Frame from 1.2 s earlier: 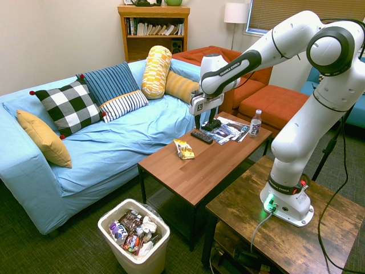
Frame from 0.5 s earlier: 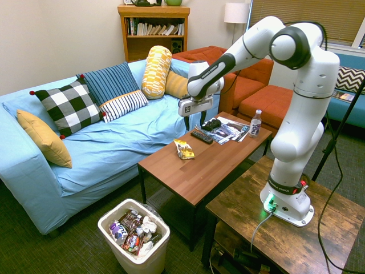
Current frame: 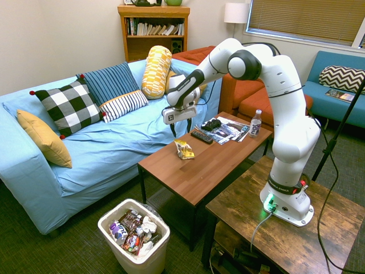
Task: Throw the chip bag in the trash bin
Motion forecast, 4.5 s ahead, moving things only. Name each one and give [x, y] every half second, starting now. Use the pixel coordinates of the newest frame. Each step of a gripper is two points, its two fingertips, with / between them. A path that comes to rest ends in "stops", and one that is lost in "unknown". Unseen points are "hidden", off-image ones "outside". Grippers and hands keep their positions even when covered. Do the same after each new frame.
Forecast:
yellow chip bag: [184, 150] [184, 150] [184, 150] [184, 150] [185, 150] [182, 149] [168, 149] [146, 177] [133, 199] [132, 204]
robot gripper: [175, 137]/[188, 132] [173, 147]/[186, 142] [174, 149]/[187, 144] [176, 150]/[187, 145] [179, 149]/[185, 146] [176, 146]/[178, 144] [161, 144]/[163, 143] [137, 175]/[139, 173] [124, 196]/[126, 194] [123, 200]/[125, 197]

